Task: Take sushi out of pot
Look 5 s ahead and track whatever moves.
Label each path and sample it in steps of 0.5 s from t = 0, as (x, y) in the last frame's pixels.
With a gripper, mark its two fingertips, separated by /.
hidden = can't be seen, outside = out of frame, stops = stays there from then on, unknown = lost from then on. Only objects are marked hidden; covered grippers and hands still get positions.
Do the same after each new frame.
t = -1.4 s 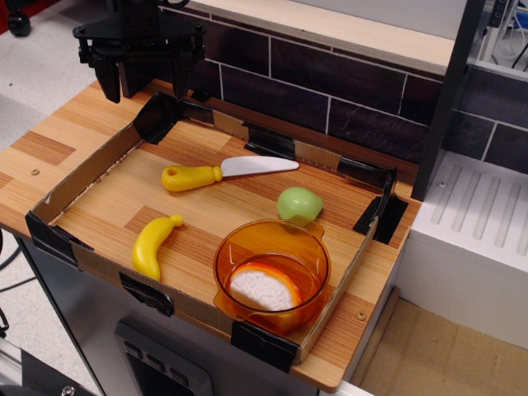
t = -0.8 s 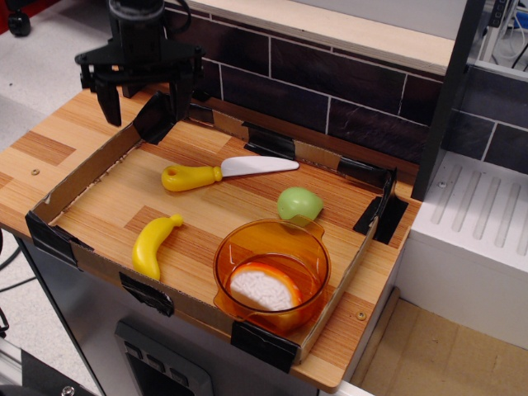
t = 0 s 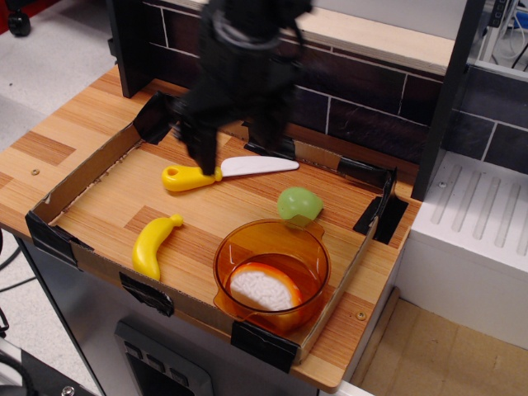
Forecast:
salmon sushi toy: (265, 290) (265, 290) (265, 290) (270, 290) (276, 287) (267, 253) (249, 199) (219, 152) (156, 151) (133, 189) (111, 202)
transparent orange pot: (271, 275) (271, 275) (271, 275) (275, 275) (280, 274) stops
black robot gripper: (207, 172)/(270, 148) (234, 243)/(285, 204) (263, 287)/(302, 235) (265, 301)/(301, 254) (267, 308)/(300, 266) (254, 275)/(287, 237) (230, 223)/(264, 188) (196, 178)/(233, 147) (134, 174)/(177, 150) (108, 203)/(160, 189) (85, 215)/(138, 204)

